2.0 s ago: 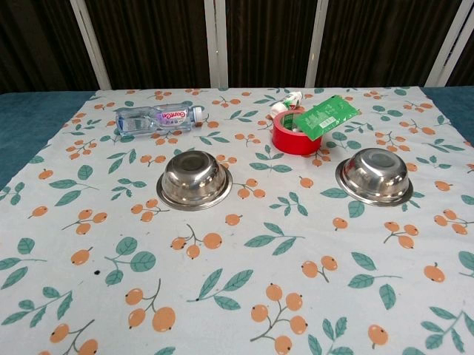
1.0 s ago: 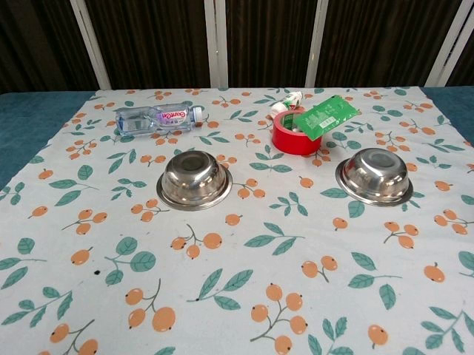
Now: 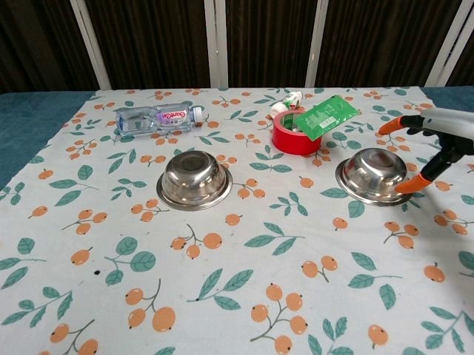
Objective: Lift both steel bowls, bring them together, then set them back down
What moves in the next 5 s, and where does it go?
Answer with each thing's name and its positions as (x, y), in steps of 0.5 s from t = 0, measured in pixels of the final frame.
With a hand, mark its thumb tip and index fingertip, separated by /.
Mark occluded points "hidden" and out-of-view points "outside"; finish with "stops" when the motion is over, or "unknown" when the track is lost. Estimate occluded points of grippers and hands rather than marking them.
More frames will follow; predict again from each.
steel bowl: (375, 177) (375, 177) (375, 179) (374, 184) (370, 184) (380, 165) (407, 131) (432, 111) (442, 106) (457, 100) (471, 94)
left robot hand: outside outside outside outside outside outside (58, 166)/(98, 89) (123, 181)/(156, 114) (162, 195)/(191, 133) (188, 206)/(216, 147) (201, 209)/(226, 158)
right robot hand: (396, 189)/(380, 132) (373, 196)/(356, 142) (372, 202)/(355, 149) (371, 205)/(354, 153) (367, 205)/(350, 155) (377, 187)/(359, 136) (404, 152)/(387, 100) (429, 132)/(413, 80) (441, 128)/(423, 76) (455, 121)/(438, 70) (469, 115)/(453, 63)

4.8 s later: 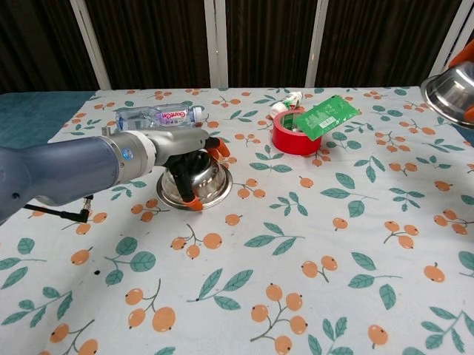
steel bowl: (468, 95) (473, 92) (473, 95) (473, 97) (472, 81) (429, 54) (387, 31) (352, 27) (329, 33) (297, 46) (267, 50)
steel bowl: (194, 180) (189, 183) (183, 183) (175, 181) (181, 147) (167, 87) (157, 38) (165, 40) (187, 44) (196, 49) (212, 53)
left robot hand: (201, 209)/(228, 155) (200, 209)/(222, 163) (193, 209)/(214, 166) (186, 207)/(205, 167) (196, 167)/(212, 124) (181, 94)/(185, 55) (172, 35)/(164, 0) (182, 37)/(164, 0) (204, 44)/(180, 0) (215, 53)/(190, 0) (230, 63)/(206, 0)
right robot hand: (465, 117)/(450, 65) (473, 113)/(457, 62) (473, 116)/(458, 65) (473, 118)/(461, 67) (470, 101)/(457, 49) (428, 56)/(434, 22) (389, 18)/(408, 0) (359, 9)/(376, 0) (330, 17)/(345, 0) (295, 30)/(311, 14) (261, 37)/(279, 20)

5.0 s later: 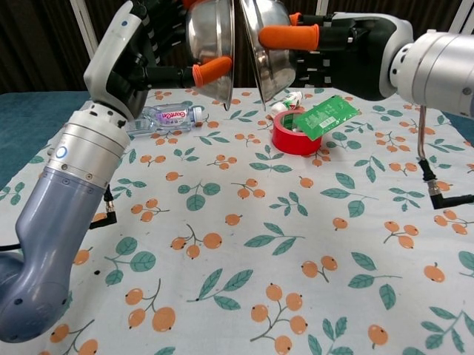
steel bowl: (267, 50) (250, 50) (257, 53) (251, 55) (299, 37) (344, 62) (357, 114) (361, 146) (369, 155) (379, 164) (378, 171)
steel bowl: (212, 53) (213, 51) (206, 51) (215, 56) (182, 31) (128, 55) (109, 130) (136, 161) (163, 167) (171, 175) (177, 181)
green packet: (326, 117) (326, 117) (326, 117) (326, 117) (326, 117) (326, 117) (326, 117) (326, 118) (327, 130) (328, 137) (328, 137)
left robot hand: (230, 63)/(206, 0) (234, 58)/(207, 0) (225, 59)/(199, 0) (234, 67)/(210, 0) (203, 35)/(178, 0) (151, 74)/(144, 18) (129, 146)/(134, 100) (155, 173)/(161, 135) (181, 180)/(186, 141) (190, 189)/(195, 140) (197, 184)/(203, 123)
right robot hand: (261, 37)/(279, 20) (243, 37)/(265, 20) (252, 39)/(272, 23) (243, 45)/(265, 27) (296, 24)/(316, 6) (346, 73)/(336, 23) (366, 137)/(336, 83) (371, 171)/(335, 120) (379, 180)/(344, 131) (388, 187)/(354, 140) (387, 191)/(351, 135)

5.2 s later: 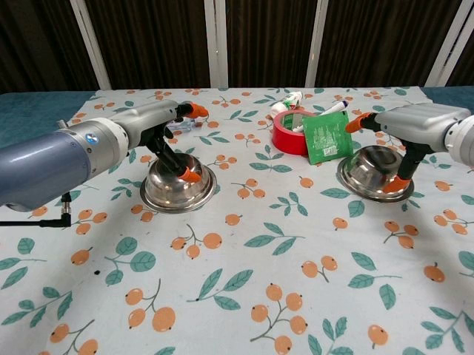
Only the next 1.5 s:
left robot hand: (199, 179)/(207, 114) (148, 132)/(162, 57) outside outside
right robot hand: (384, 191)/(347, 129) (434, 115)/(418, 42) outside outside

